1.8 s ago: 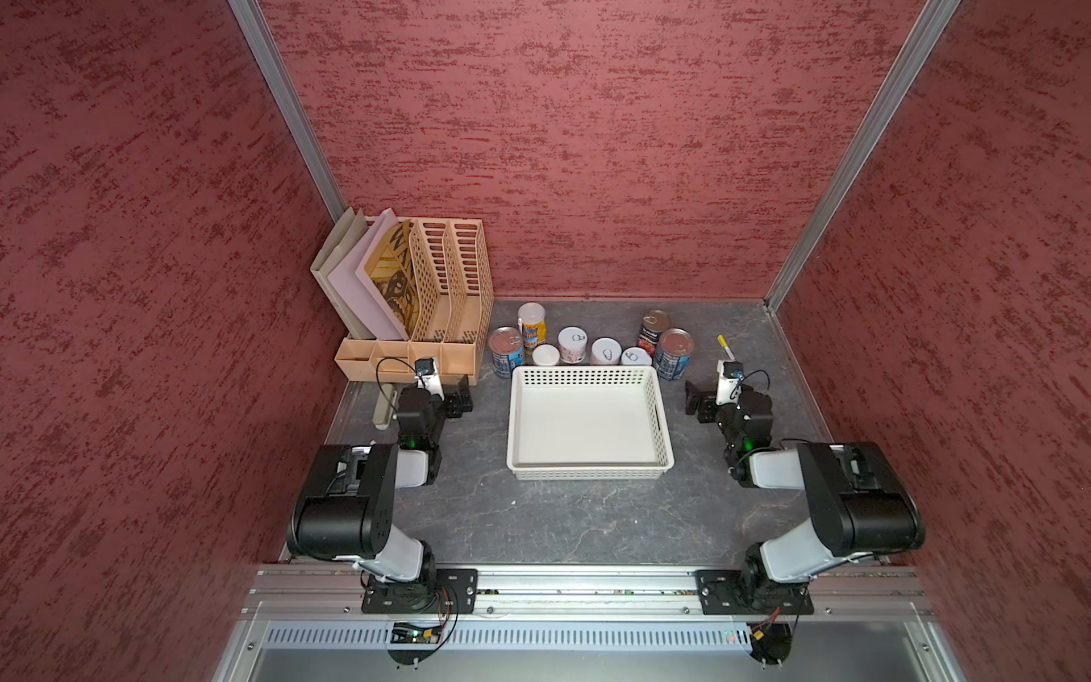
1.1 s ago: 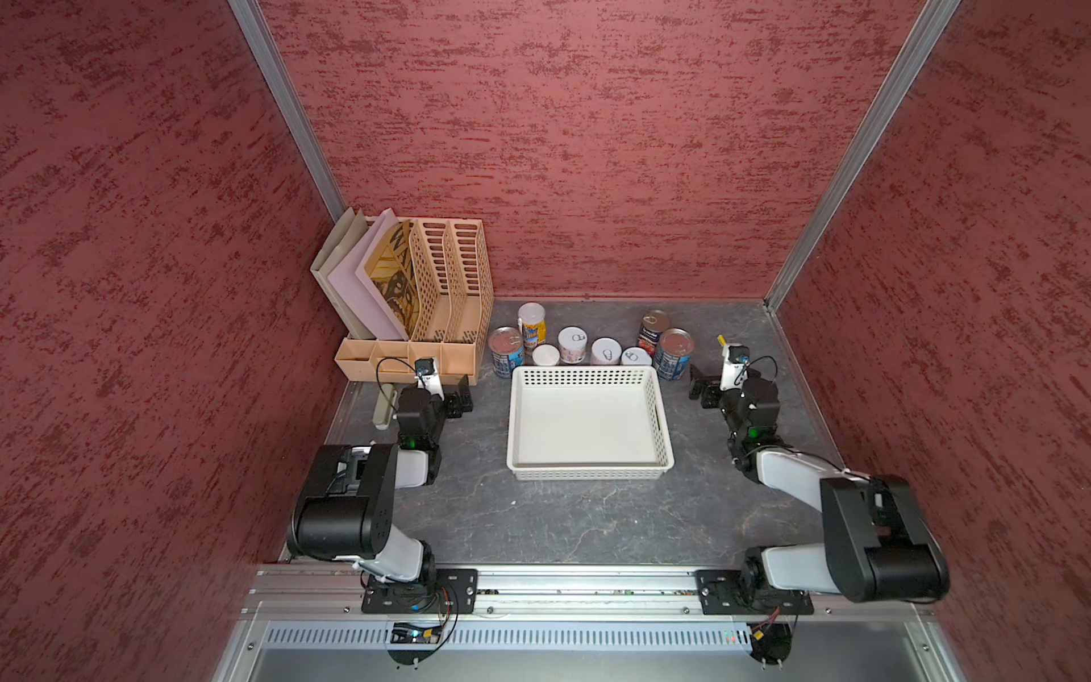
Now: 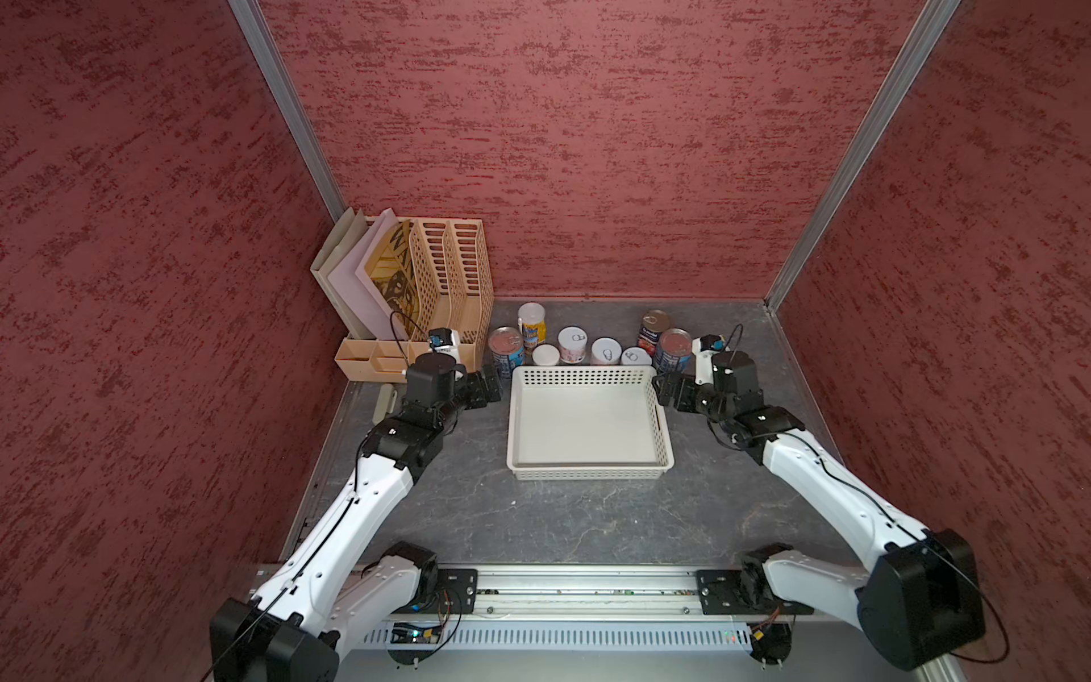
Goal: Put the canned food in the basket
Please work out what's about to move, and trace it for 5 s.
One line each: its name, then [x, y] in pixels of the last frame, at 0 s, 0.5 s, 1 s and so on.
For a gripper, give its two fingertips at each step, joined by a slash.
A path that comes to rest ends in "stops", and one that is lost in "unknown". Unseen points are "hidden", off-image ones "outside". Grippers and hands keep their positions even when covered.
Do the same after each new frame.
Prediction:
white plastic basket: [590, 423] [590, 423] [590, 423] [590, 424] [593, 435] [594, 462] [594, 476] stops
robot's left gripper: [456, 373]/[499, 367] [444, 385]/[479, 369] [454, 386]/[486, 368] [452, 390]/[481, 369] [451, 394]/[479, 368] [444, 393]/[473, 366] [437, 404]/[463, 372] [435, 404]/[461, 371] [441, 402]/[465, 370] [440, 406]/[456, 373] [463, 401]/[489, 374]
robot's right gripper: [653, 379]/[689, 383] [635, 388]/[670, 389] [637, 390]/[665, 389] [650, 386]/[656, 386] [654, 391]/[658, 391] [658, 421]/[662, 421] [657, 431]/[661, 431] [655, 435]/[663, 435] [648, 425]/[685, 430] [660, 367]/[699, 377] [657, 341]/[698, 350]

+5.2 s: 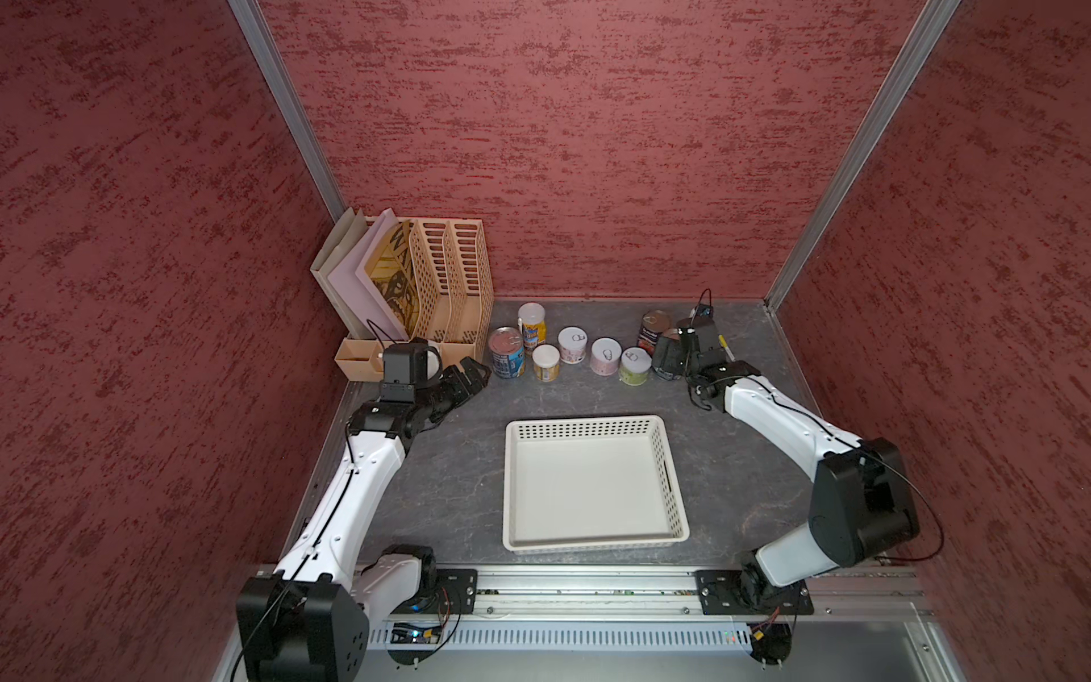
large dark blue can: [673, 353] [673, 353] [671, 355] [671, 356] [670, 366] [654, 380] [639, 395] [626, 425] [617, 418] [620, 419] [625, 430]
robot's right gripper: [662, 345]/[702, 354] [659, 345]/[697, 352] [661, 335]/[697, 341] [661, 336]/[694, 342] [666, 345]/[701, 351] [671, 334]/[708, 341] [633, 357]/[673, 354] [610, 411]/[646, 398] [602, 405]/[638, 393] [608, 406]/[645, 396] [610, 412]/[647, 404]

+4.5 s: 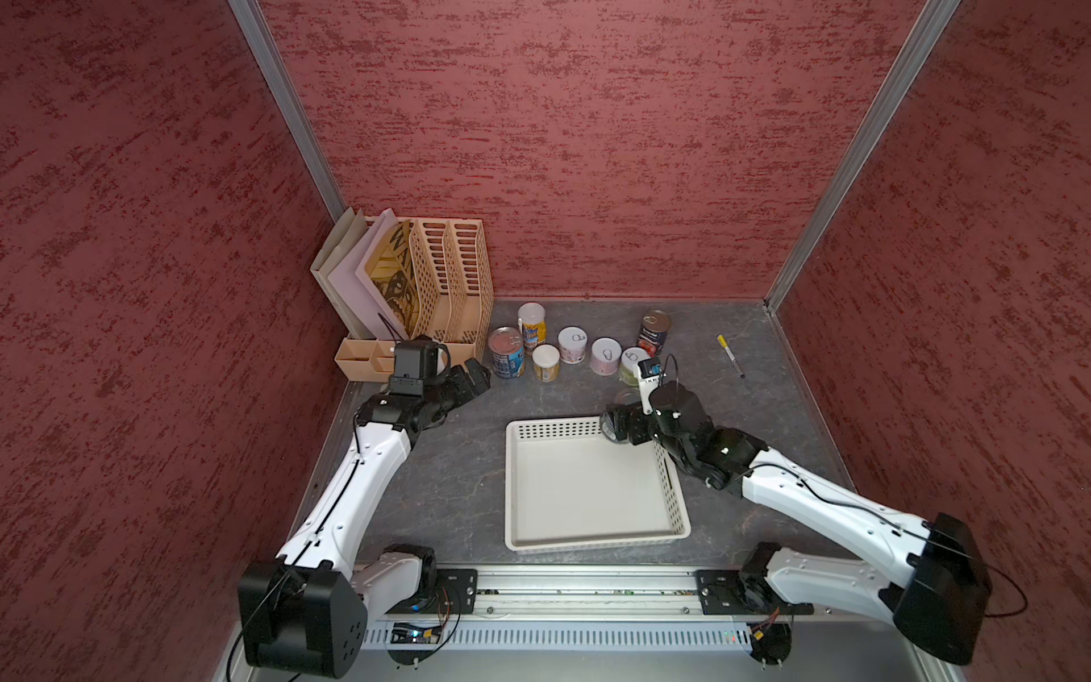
large dark blue can: [620, 419] [625, 430] [629, 440] [630, 443] [630, 433] stops
robot's left gripper: [454, 394]/[489, 373] [455, 395]/[490, 374] [455, 395]/[490, 374] [456, 395]/[491, 374] [459, 397]/[494, 376] [462, 397]/[498, 378] [465, 397]/[500, 377] [471, 394]/[507, 378] [484, 357]/[524, 345] [495, 333]/[534, 327] [499, 330]/[537, 324]
robot's right gripper: [608, 406]/[645, 396] [610, 412]/[647, 404] [614, 424]/[650, 415] [611, 430]/[647, 420] [610, 420]/[646, 410] [615, 414]/[652, 406] [617, 411]/[657, 403] [621, 386]/[663, 381] [620, 406]/[658, 406] stops

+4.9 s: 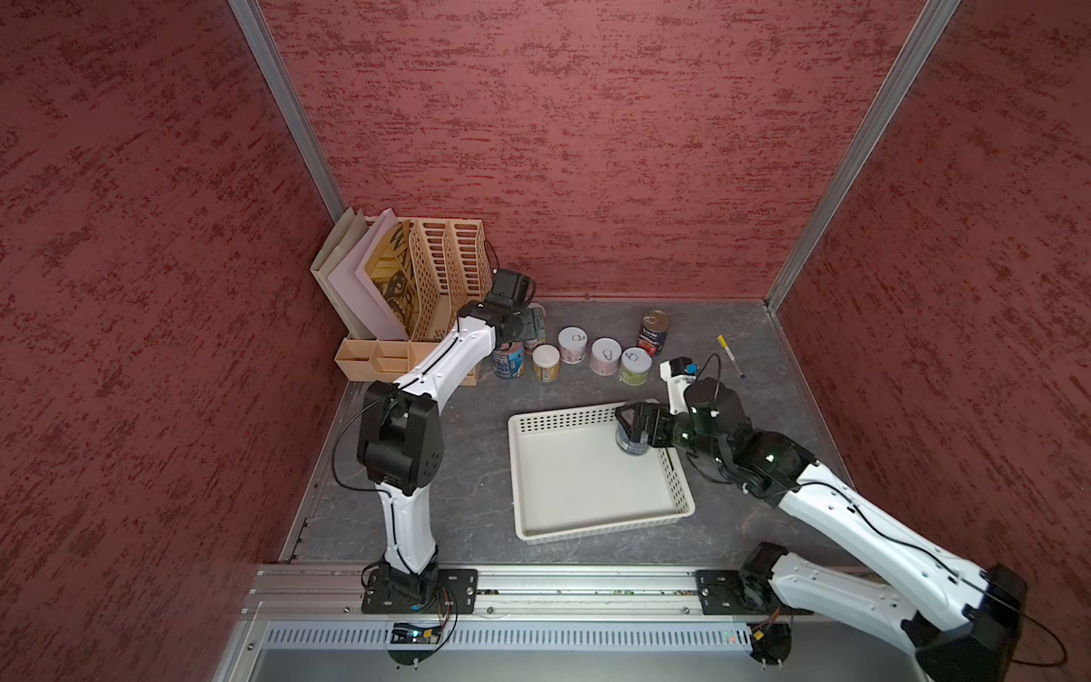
tall yellow can: [532, 326] [532, 326] [532, 326] [532, 326] [533, 328] [533, 327] [552, 360] [549, 407] [543, 436] [537, 429] [534, 424]
robot's left gripper: [498, 331]/[537, 325] [504, 320]/[542, 320] [513, 312]/[548, 317] [521, 313]/[545, 317] [521, 318]/[546, 322] [515, 300]/[543, 303] [523, 314]/[556, 315] [530, 388]/[563, 393] [525, 413]/[556, 417] [520, 410]/[549, 414] [519, 406]/[548, 410]

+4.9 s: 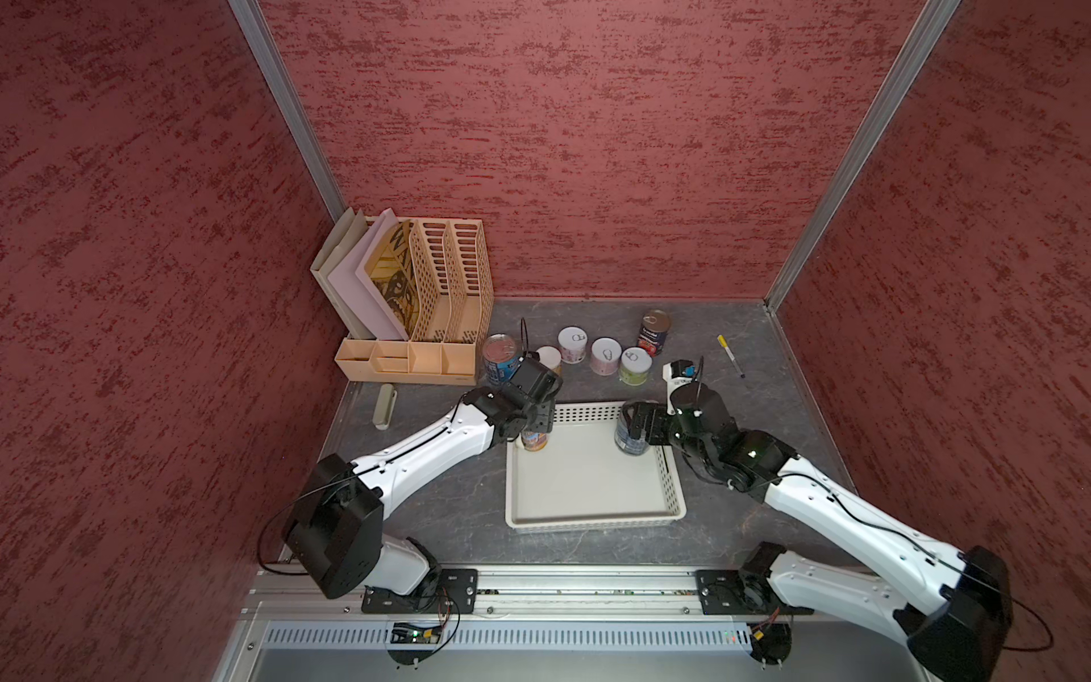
robot's left gripper: [518, 406]/[547, 410] [518, 401]/[552, 407] [519, 390]/[562, 397] [515, 384]/[557, 383] [505, 382]/[549, 386] [497, 385]/[542, 386] stops
robot's right gripper: [624, 408]/[664, 410] [627, 406]/[667, 408] [634, 403]/[676, 405] [646, 383]/[689, 388] [659, 348]/[701, 359] [643, 333]/[681, 344] [632, 340]/[669, 346] [627, 334]/[663, 337] [627, 335]/[662, 338] [638, 333]/[674, 338] [638, 315]/[673, 321]

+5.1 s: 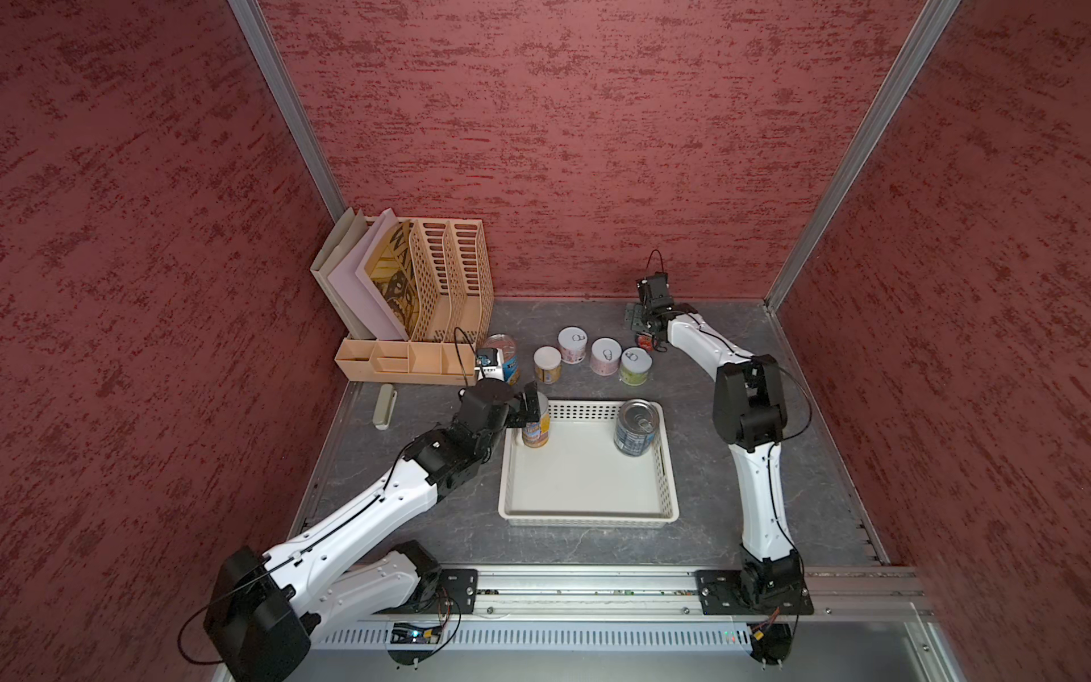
dark red tomato can: [648, 327] [648, 328] [649, 336] [656, 331] [634, 337] [639, 368] [652, 416] [645, 447] [641, 463] stops
robot's right gripper: [637, 314]/[671, 319] [639, 316]/[666, 320] [642, 324]/[669, 327] [646, 318]/[675, 320] [632, 312]/[665, 313] [622, 360]/[659, 349] [634, 414]/[668, 400] [629, 448]/[658, 429] [628, 465]/[657, 448] stops

